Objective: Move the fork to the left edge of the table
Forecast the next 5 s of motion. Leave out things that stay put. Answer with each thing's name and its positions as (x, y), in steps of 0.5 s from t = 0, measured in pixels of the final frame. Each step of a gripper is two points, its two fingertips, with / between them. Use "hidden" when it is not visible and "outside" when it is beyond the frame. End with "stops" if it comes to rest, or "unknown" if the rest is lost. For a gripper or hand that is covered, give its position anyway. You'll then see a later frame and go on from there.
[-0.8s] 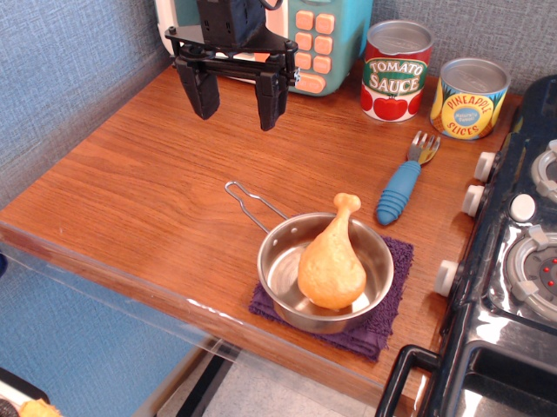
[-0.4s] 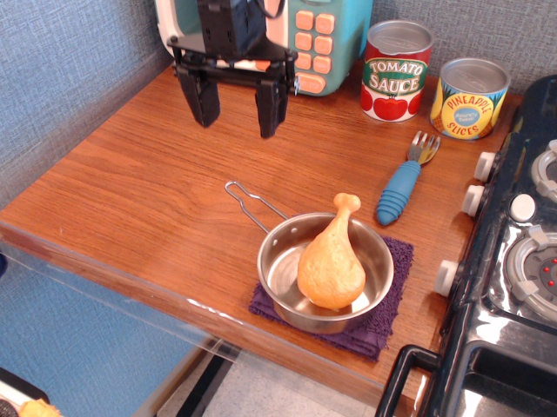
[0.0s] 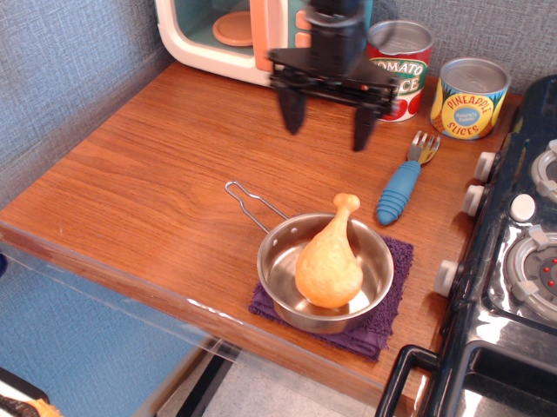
fork with blue handle: (406, 178) (406, 178) (406, 178) (410, 154) (415, 115) (295, 61) (173, 56) (120, 81) (125, 111) (133, 131) (135, 134)
black robot gripper: (293, 133)/(359, 149) (330, 156)/(388, 172) (367, 180)/(418, 194) (386, 164)/(430, 175) (393, 121)/(429, 127) (275, 66)/(309, 72) (152, 64)/(183, 71) (99, 90)/(128, 97) (104, 118)/(133, 125) (102, 127)/(145, 136) (116, 91)/(167, 103)

